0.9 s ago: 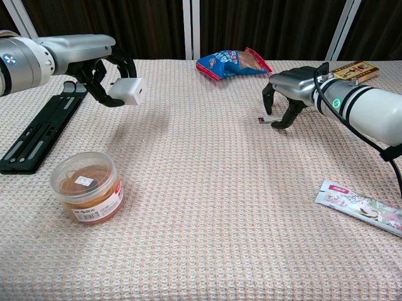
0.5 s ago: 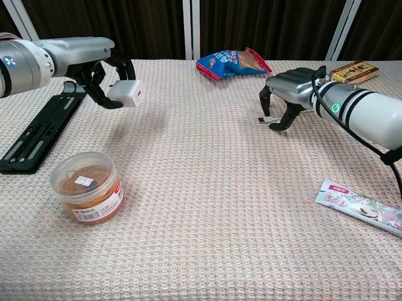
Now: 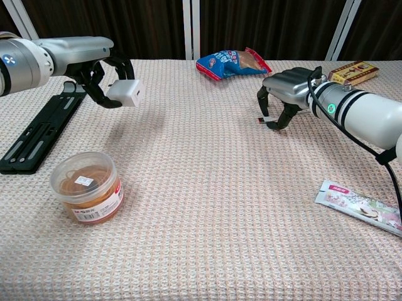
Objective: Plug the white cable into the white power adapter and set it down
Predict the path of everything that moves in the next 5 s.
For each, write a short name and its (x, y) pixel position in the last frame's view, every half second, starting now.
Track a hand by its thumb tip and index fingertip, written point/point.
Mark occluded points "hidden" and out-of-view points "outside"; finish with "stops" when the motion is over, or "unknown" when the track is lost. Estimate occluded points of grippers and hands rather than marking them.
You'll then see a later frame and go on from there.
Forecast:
white power adapter: (126, 93) (124, 94) (125, 79) (135, 65) (148, 67) (155, 68) (158, 69) (159, 71) (158, 72) (157, 73) (155, 75)
white USB cable: (333, 117) (333, 117) (341, 115) (340, 112) (323, 122) (306, 126) (295, 129) (290, 131) (288, 131) stops
left robot hand: (119, 105)/(131, 80) (119, 105)/(130, 80) (119, 91)/(131, 66) (128, 77)/(140, 52) (143, 78)/(152, 53) (149, 79)/(157, 55) (151, 81)/(160, 56) (152, 83)/(161, 58) (152, 83)/(161, 59) (151, 85)/(161, 60) (150, 87)/(161, 61)
right robot hand: (269, 125)/(266, 115) (269, 125)/(267, 116) (273, 109)/(271, 100) (268, 97)/(266, 88) (236, 86)/(235, 77) (209, 79)/(209, 70) (192, 76)/(192, 68) (185, 78)/(185, 69) (180, 78)/(181, 69) (177, 79)/(177, 70) (174, 79)/(174, 71)

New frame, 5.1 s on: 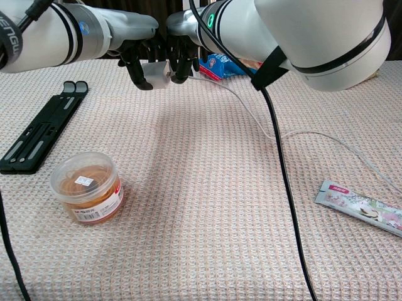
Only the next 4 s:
white power adapter: (155, 75) (154, 77) (155, 77) (156, 78) (157, 79) (156, 80) (155, 80) (152, 91) (151, 106)
left robot hand: (150, 87)/(161, 61) (149, 89)/(160, 63) (150, 89)/(161, 63) (150, 90)/(162, 64) (151, 91)/(163, 66) (151, 92)/(163, 66) (150, 92)/(162, 66) (147, 102)/(160, 78) (129, 101)/(144, 67)
right robot hand: (173, 79)/(174, 71) (171, 82)/(172, 73) (180, 83)/(178, 72) (182, 82)/(181, 73) (181, 82)/(181, 74) (179, 83)/(178, 75) (189, 94)/(189, 71) (216, 86)/(205, 31) (306, 77)/(294, 6)

